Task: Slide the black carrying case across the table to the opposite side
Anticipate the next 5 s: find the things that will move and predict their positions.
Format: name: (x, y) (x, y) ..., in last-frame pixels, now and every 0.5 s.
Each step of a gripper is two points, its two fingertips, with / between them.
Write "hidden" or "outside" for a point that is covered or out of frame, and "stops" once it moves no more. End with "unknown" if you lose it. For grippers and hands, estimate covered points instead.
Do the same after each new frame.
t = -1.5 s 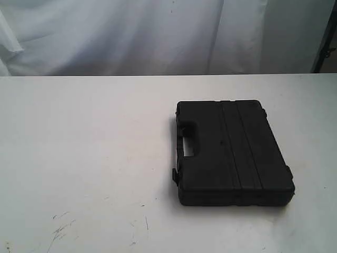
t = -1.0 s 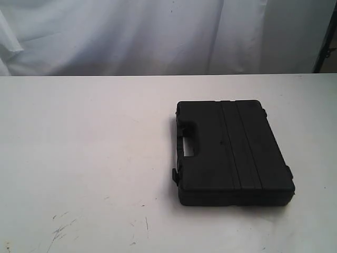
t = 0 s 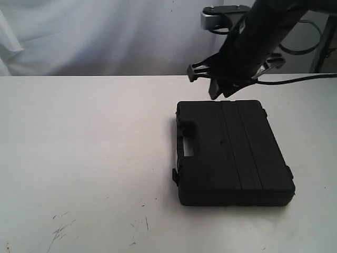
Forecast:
black carrying case: (233, 152) (233, 152) (233, 152) (233, 152) (233, 152) (233, 152) (233, 151) (194, 144) (173, 141) (170, 144) (169, 147)
robot's right gripper: (212, 96)/(225, 94) (163, 119)/(190, 117) (159, 138)/(185, 135) (159, 149)/(184, 147) (164, 158)/(188, 154) (164, 161)/(185, 159) (175, 163)/(181, 162) (143, 141)/(150, 142) (122, 132)/(128, 134) (119, 138)/(125, 139) (107, 142)/(126, 146)

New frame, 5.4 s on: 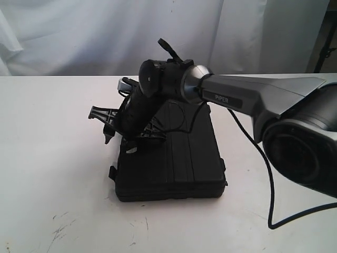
robot's right gripper: (106, 142)/(126, 148) (106, 122)/(127, 127) (143, 74)/(143, 74) (181, 83)/(181, 83) (238, 147)/(238, 147) (313, 88)/(313, 88) outside outside outside outside outside

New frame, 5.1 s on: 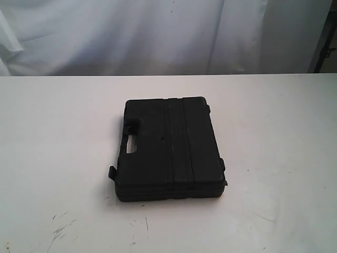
robot's left gripper: outside outside outside outside outside outside (71, 104)/(99, 96) (100, 133)/(133, 129) (104, 150)/(136, 146) (105, 156)/(136, 152) (109, 158)/(132, 155)

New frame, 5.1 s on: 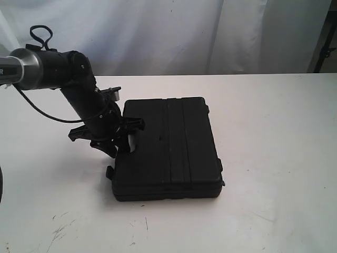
black carrying case: (166, 150) (162, 151) (150, 151) (131, 149) (111, 144) (93, 140) (83, 140) (83, 142) (84, 144) (85, 145) (86, 149)
robot's left gripper: (117, 157)/(130, 155) (120, 156)/(126, 155) (106, 150)/(113, 149) (83, 139)/(91, 140) (66, 136)/(74, 136) (49, 134)/(56, 134) (38, 133)/(46, 133) (39, 136)/(47, 136) (41, 137)/(48, 137) (42, 145)/(49, 146) (29, 146)/(59, 148)

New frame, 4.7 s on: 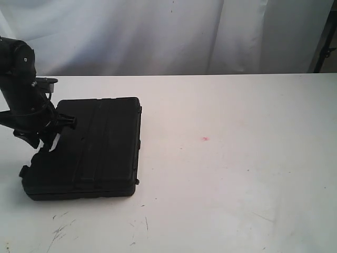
robot's left gripper: (38, 147)/(52, 147) (30, 141)/(55, 142) (27, 92)/(27, 92) outside outside outside outside outside stops

